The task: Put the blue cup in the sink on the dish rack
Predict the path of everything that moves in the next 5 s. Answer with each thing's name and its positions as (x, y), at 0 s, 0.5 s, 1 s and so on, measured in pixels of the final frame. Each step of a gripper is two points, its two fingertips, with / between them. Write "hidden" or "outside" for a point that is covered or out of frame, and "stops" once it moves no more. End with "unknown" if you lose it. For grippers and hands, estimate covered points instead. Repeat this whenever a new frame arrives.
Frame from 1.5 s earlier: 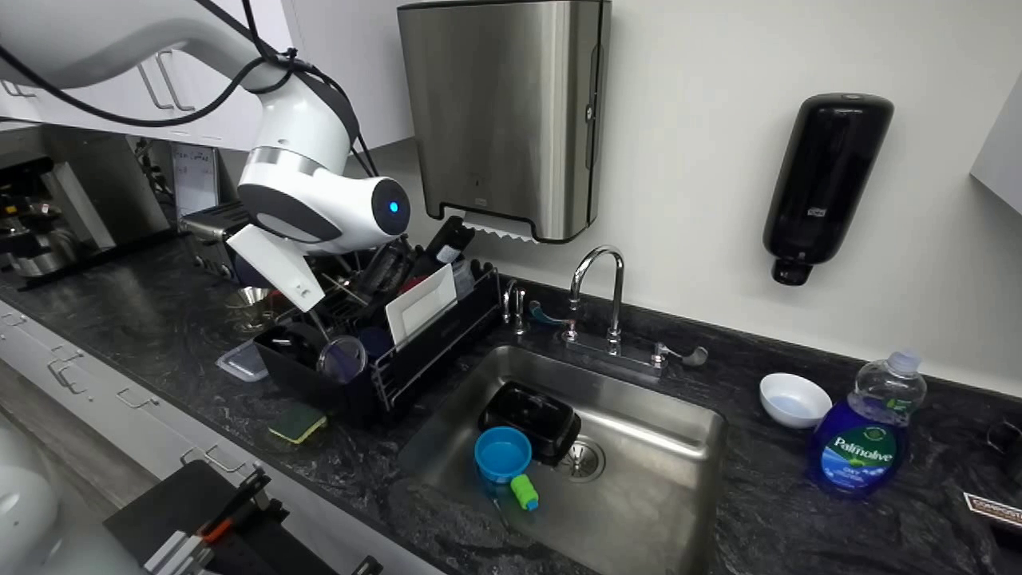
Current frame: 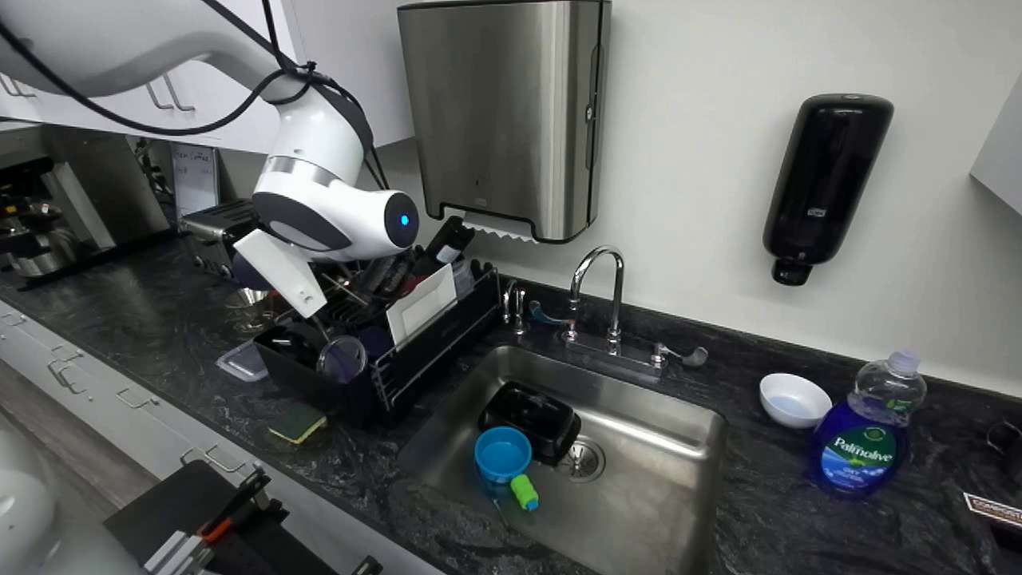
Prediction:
gripper: (263, 250)/(260, 247) (263, 251)/(261, 249) (268, 256)/(254, 241) (278, 261)/(244, 226) (285, 264)/(248, 224) (302, 267)/(263, 228) (312, 275)/(272, 237) (333, 266)/(290, 230) (361, 252)/(316, 217) (396, 250)/(349, 218) (426, 258)/(377, 229)

